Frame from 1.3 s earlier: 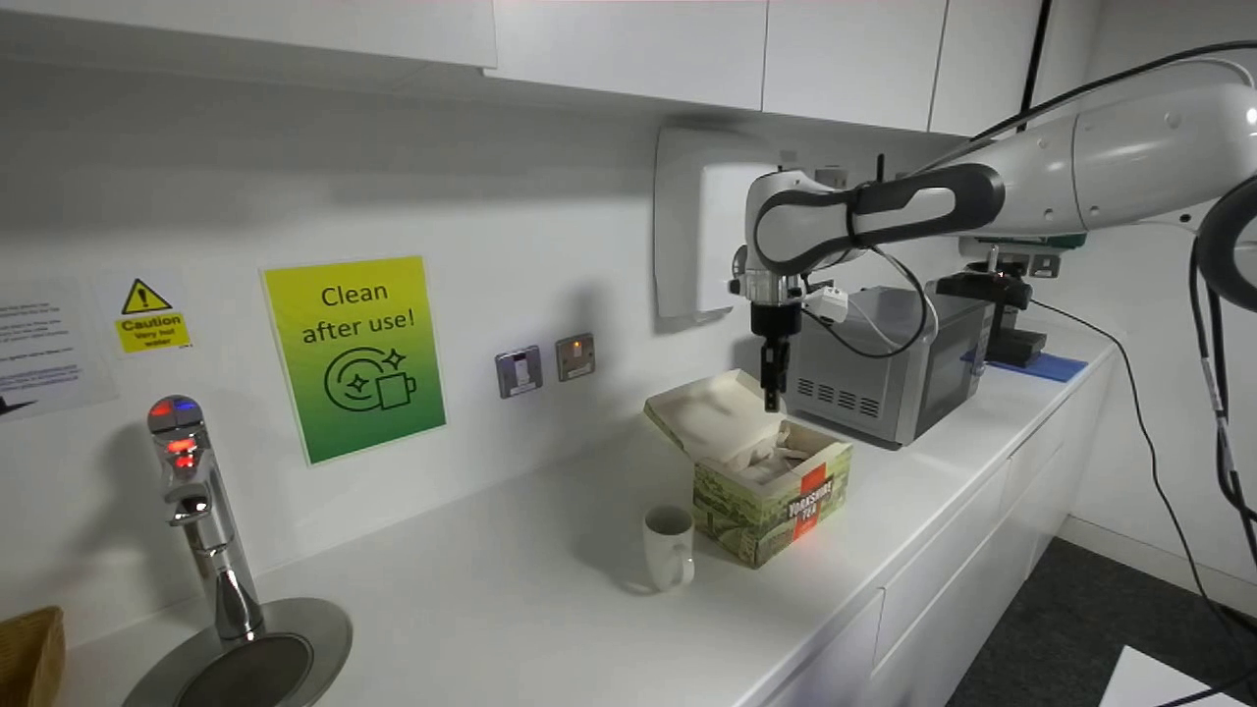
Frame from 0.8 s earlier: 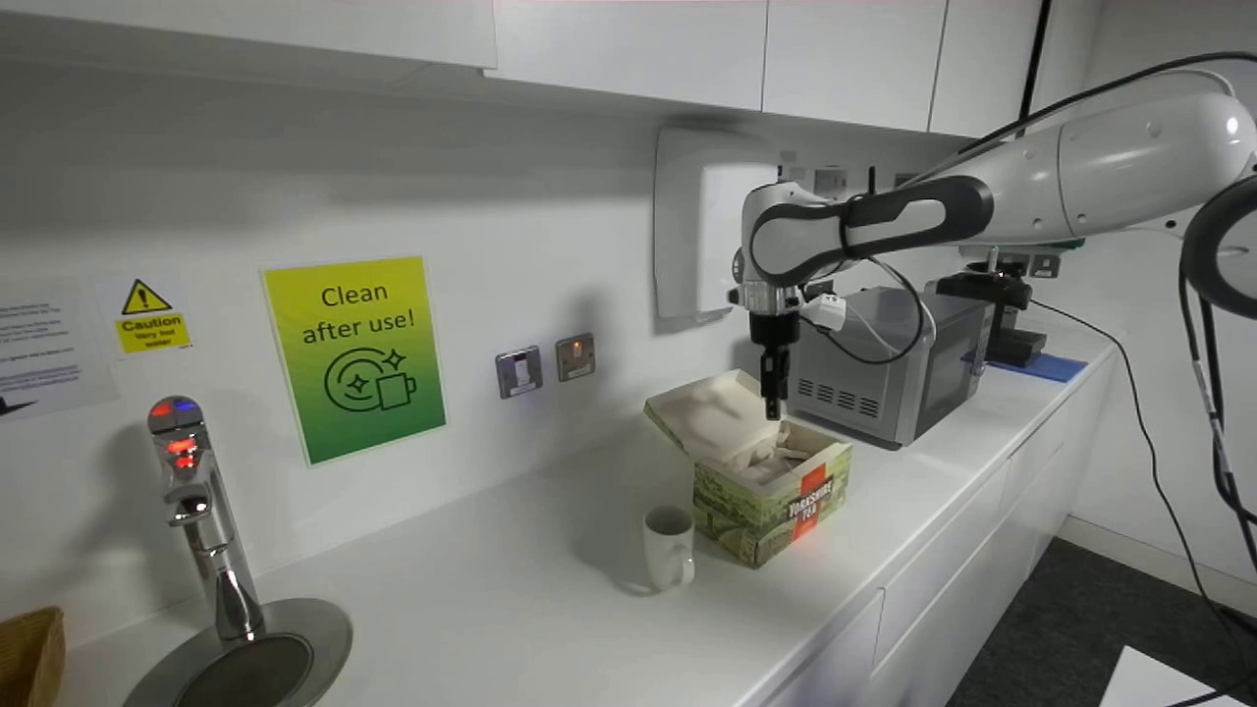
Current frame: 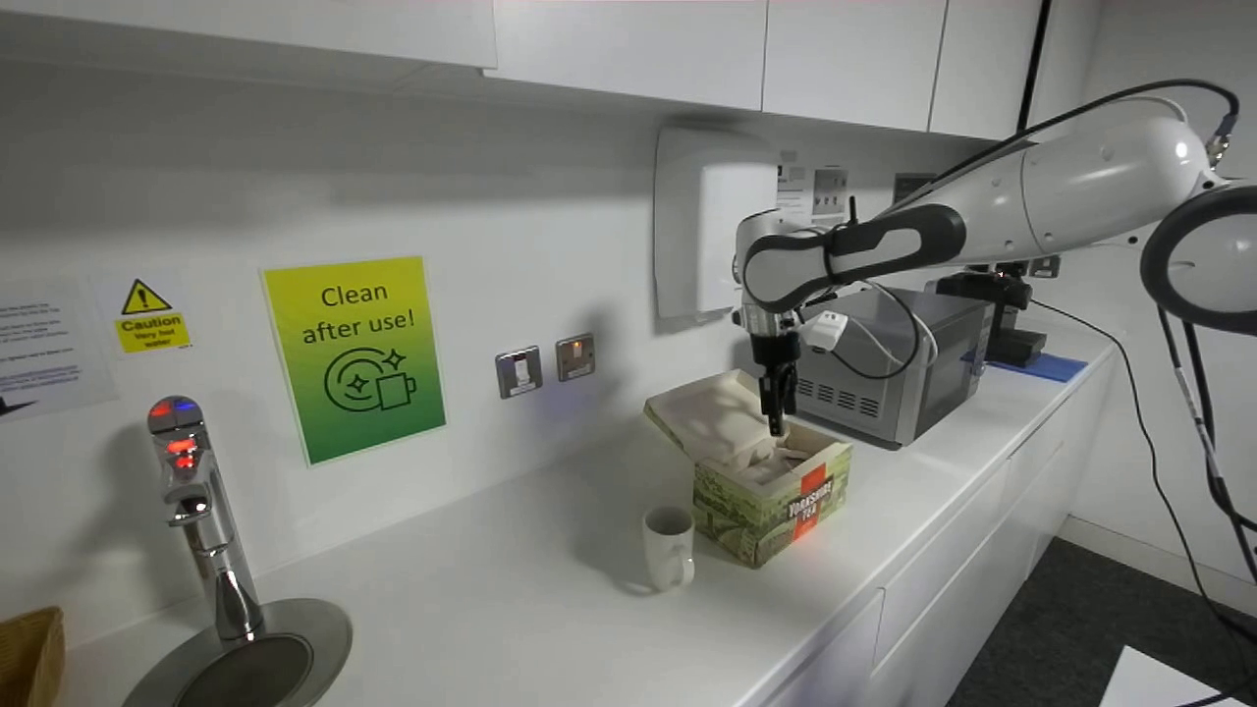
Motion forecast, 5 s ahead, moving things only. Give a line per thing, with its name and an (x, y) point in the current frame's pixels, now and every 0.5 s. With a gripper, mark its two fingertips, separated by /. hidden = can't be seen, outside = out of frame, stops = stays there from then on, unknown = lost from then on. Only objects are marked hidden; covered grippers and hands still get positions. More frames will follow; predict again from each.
gripper: (790, 414)/(778, 435) (794, 423)/(781, 446) (800, 436)/(788, 459) (803, 439)/(792, 463) (803, 434)/(792, 457) (802, 441)/(796, 453) (799, 447)/(799, 448) (799, 447)/(799, 447) (795, 432)/(795, 432) (784, 423)/(784, 424) (772, 429)/(772, 429)

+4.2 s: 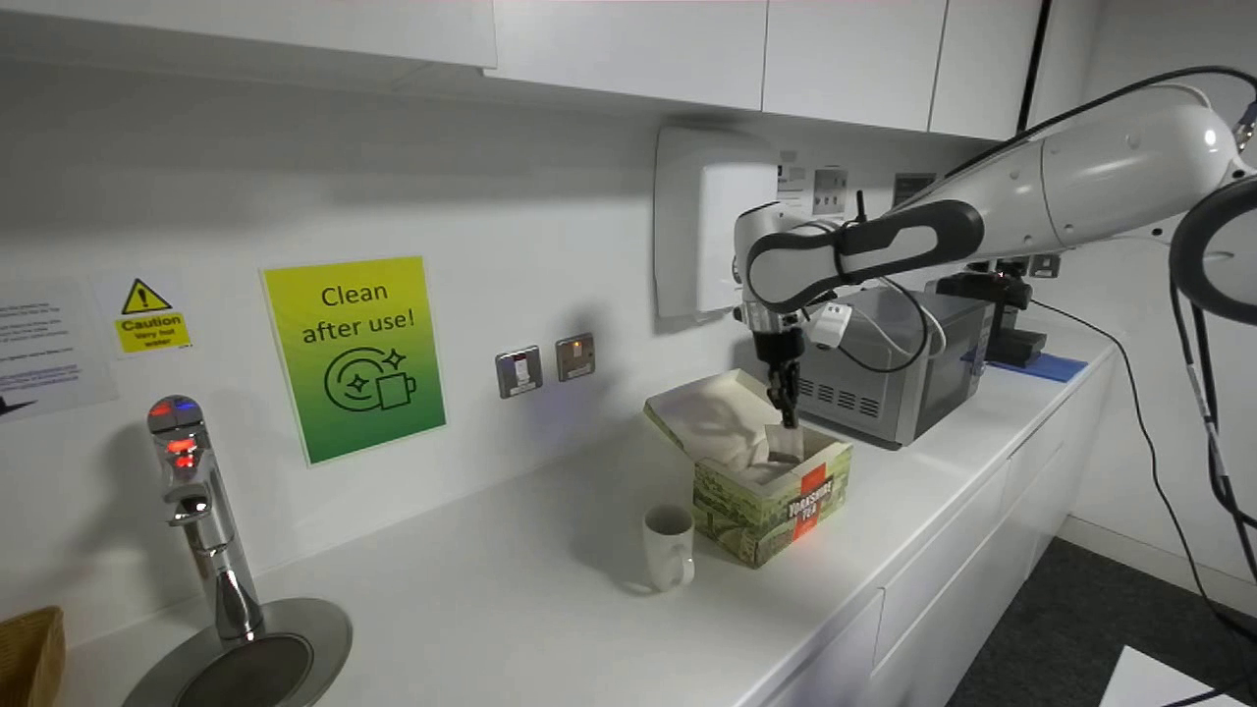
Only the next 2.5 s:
white tea bag: (784, 444) (775, 447) (765, 449) (758, 454) (752, 464) (752, 464)
gripper: (791, 427)/(791, 427) (779, 425)/(779, 425) (768, 431)/(768, 431) (767, 430)/(766, 434) (769, 418)/(764, 437) (762, 412)/(757, 438)

